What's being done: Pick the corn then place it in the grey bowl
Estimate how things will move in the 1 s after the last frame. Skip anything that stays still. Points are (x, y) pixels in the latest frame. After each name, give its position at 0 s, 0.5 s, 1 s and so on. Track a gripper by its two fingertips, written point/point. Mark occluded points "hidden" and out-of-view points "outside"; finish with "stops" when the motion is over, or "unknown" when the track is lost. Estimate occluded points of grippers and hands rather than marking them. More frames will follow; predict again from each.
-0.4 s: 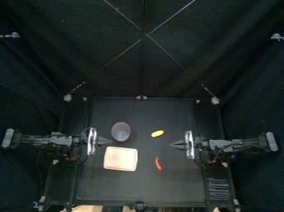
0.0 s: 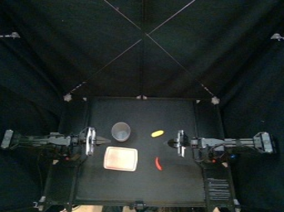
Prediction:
right gripper: (164, 143)/(164, 143) (160, 134)/(160, 148) (157, 128)/(155, 140)

